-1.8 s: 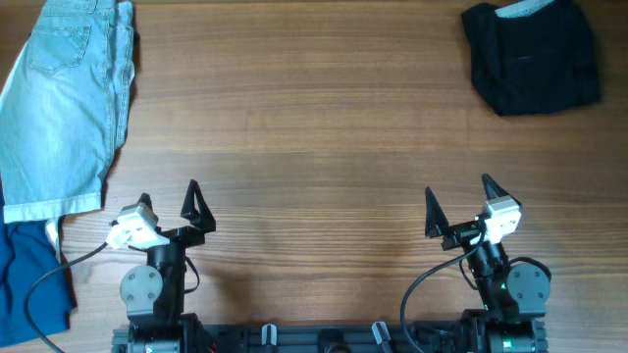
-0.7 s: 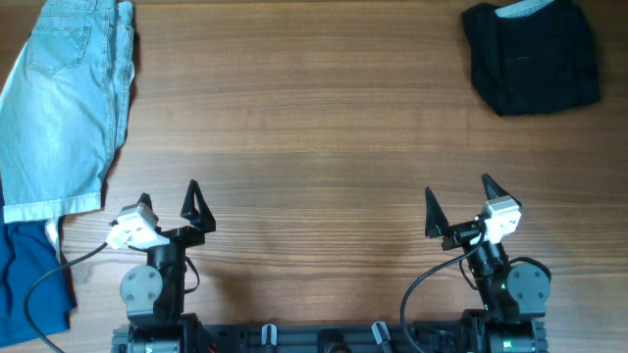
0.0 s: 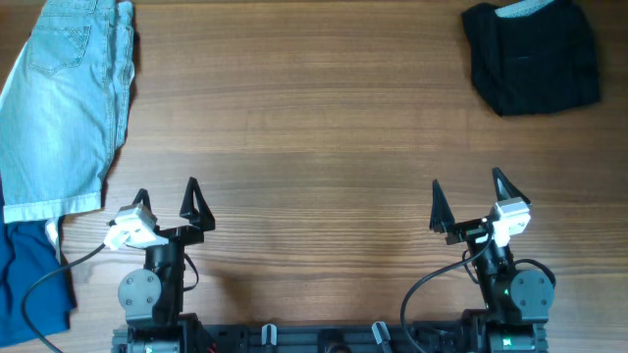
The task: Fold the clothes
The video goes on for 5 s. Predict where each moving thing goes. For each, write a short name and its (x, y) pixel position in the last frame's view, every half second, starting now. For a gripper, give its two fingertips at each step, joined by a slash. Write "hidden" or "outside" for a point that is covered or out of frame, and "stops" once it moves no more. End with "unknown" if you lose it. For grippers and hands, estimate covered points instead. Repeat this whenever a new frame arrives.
light blue denim shorts: (65, 110) (65, 110) (65, 110) (65, 110) (65, 110) (65, 110) (65, 110) (98, 108) (237, 127) (294, 136) (295, 136)
robot's left gripper: (145, 189)/(191, 178) (129, 140)/(180, 123) (142, 69)/(192, 52) (82, 74)/(123, 52) (84, 71)/(123, 52) (93, 68)/(117, 57) (100, 64)/(103, 62) (168, 12)/(168, 12) (379, 82)/(409, 87) (268, 58)/(314, 47) (247, 75)/(293, 63)
robot's right gripper: (437, 182)/(491, 168) (428, 98)/(484, 74) (395, 72)/(433, 60) (393, 77)/(429, 70) (398, 82)/(431, 77) (401, 81)/(433, 77) (403, 77)/(435, 74) (408, 60)/(439, 58) (494, 44)/(522, 54) (451, 56)/(483, 60) (408, 109)/(436, 116)

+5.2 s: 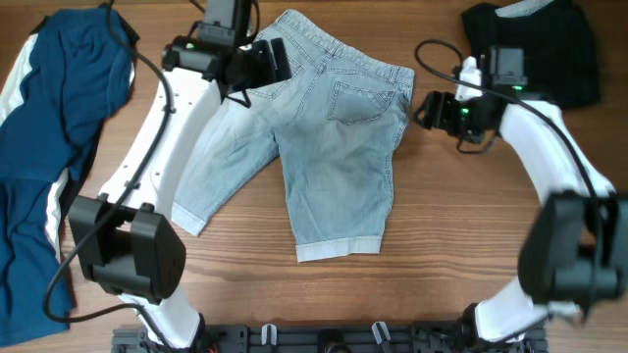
light blue denim shorts: (295, 136) (295, 136) (295, 136) (295, 138) (296, 151) (296, 151) (296, 151) (296, 151) (302, 151) (331, 150) (348, 153)
robot's left gripper: (236, 76)/(283, 64) (193, 81)/(238, 61) (193, 87)/(238, 68) (193, 87)/(238, 68) (193, 87)/(238, 68) (193, 92)/(238, 72) (207, 93)/(253, 77) stops
robot's right gripper: (415, 119)/(446, 128) (372, 202)/(401, 201) (382, 219)/(390, 219) (387, 233)/(388, 233) (362, 234)/(398, 232) (385, 78)/(423, 79) (401, 59)/(433, 58) (395, 74)/(426, 73) (394, 73)/(414, 73) (434, 70)/(435, 70) (450, 85)/(488, 96)

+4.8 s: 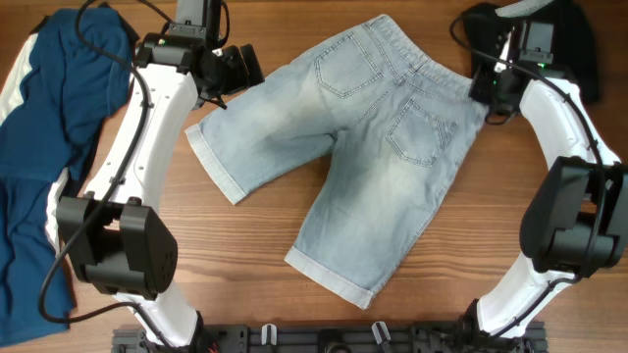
light blue denim shorts: (348, 153) (348, 153) (348, 153) (345, 151) (335, 145) (320, 137) (312, 133) (312, 133) (330, 132) (354, 130) (354, 134)
robot's left gripper: (210, 91)/(256, 74) (213, 100)/(257, 83) (235, 133)/(249, 127) (263, 146)/(263, 146) (245, 104)/(245, 104) (200, 61)/(203, 59) (199, 59)/(240, 46) (219, 55)/(266, 43) (218, 55)/(265, 43) (221, 66)/(267, 55) (236, 90)/(276, 80)
robot's right gripper: (476, 89)/(488, 93) (436, 7)/(481, 6) (406, 27)/(448, 21) (406, 28)/(447, 23) (406, 35)/(445, 31) (394, 30)/(434, 24) (376, 30)/(407, 24) (372, 68)/(402, 64) (401, 78)/(440, 78) (443, 98)/(485, 107) (413, 86)/(455, 92)

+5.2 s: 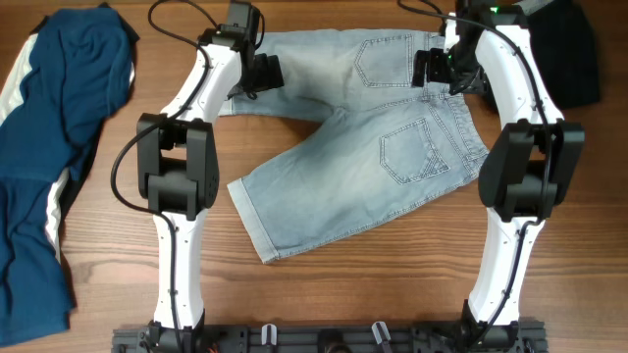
light blue denim shorts: (353, 135) (296, 130) (296, 130) (296, 130) (296, 130) (296, 130) (296, 130) (303, 125) (316, 113) (320, 107) (325, 102)
robot's left gripper: (235, 90)/(275, 81) (186, 85)/(225, 75) (195, 82)/(238, 62) (222, 180)/(264, 148) (233, 267)/(243, 219) (229, 260)/(229, 247) (229, 253)/(229, 252) (224, 236)/(224, 236) (196, 202)/(196, 202) (204, 97)/(204, 96) (214, 57)/(216, 54)
robot's right gripper: (414, 84)/(457, 89) (414, 79)/(456, 84) (420, 55)/(466, 62) (426, 83)/(472, 103) (410, 104)/(454, 121) (412, 105)/(452, 119) (407, 154)/(440, 166) (418, 164)/(419, 165) (447, 177)/(448, 178) (448, 124)/(452, 126) (436, 97)/(440, 100)

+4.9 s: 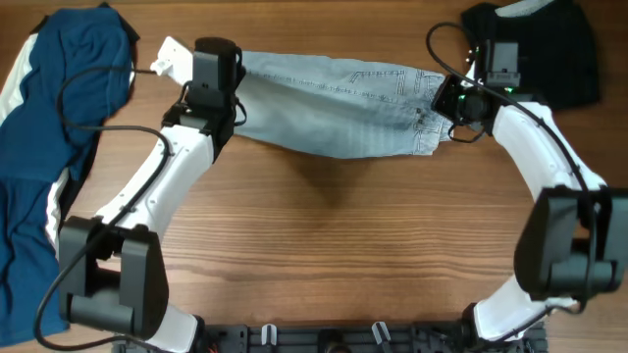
light blue denim shorts: (324, 102) (329, 103) (329, 103) (329, 103) (329, 103) (319, 103) (323, 100) (346, 100) (353, 102) stops
robot's left gripper: (214, 62)/(214, 62) (199, 66)/(231, 32) (202, 87)/(234, 73) (216, 104)/(216, 104) (211, 107)/(211, 107) (205, 81)/(205, 81) (210, 94)/(210, 94) (252, 99)/(252, 99) stops
robot's right gripper: (438, 101)/(442, 103) (419, 68)/(456, 83) (419, 95)/(456, 104) (420, 97)/(455, 106) (418, 108)/(443, 116) (409, 112)/(424, 116) (419, 110)/(421, 110) (455, 79)/(456, 80) (460, 91)/(461, 91) (457, 99)/(479, 105) (455, 110)/(480, 115)

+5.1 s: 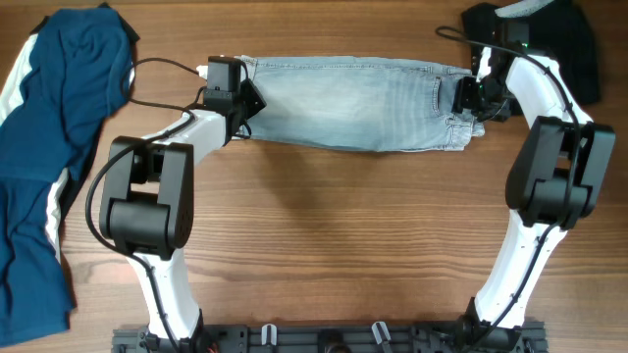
light blue denim shorts: (355, 104) (342, 107) (343, 109) (356, 103) (320, 98) (298, 98) (285, 100) (272, 102) (266, 102) (271, 101) (280, 100)
robot's left gripper: (253, 100)/(253, 100) (253, 100)/(253, 100) (253, 100)/(253, 100) (259, 102)/(259, 102) (259, 102)/(259, 102) (258, 103)/(262, 101) (208, 107)/(220, 96) (191, 94)/(204, 82) (197, 103)/(211, 92) (164, 116)/(185, 95) (164, 118)/(185, 97)
robot's right gripper: (455, 110)/(482, 115) (433, 105)/(445, 108) (431, 112)/(433, 113) (466, 87)/(468, 88) (343, 61)/(345, 61) (295, 70)/(297, 70) (292, 61)/(294, 61) (237, 64)/(277, 64) (304, 65)/(343, 62) (287, 127)/(317, 103) (355, 92)/(392, 82)

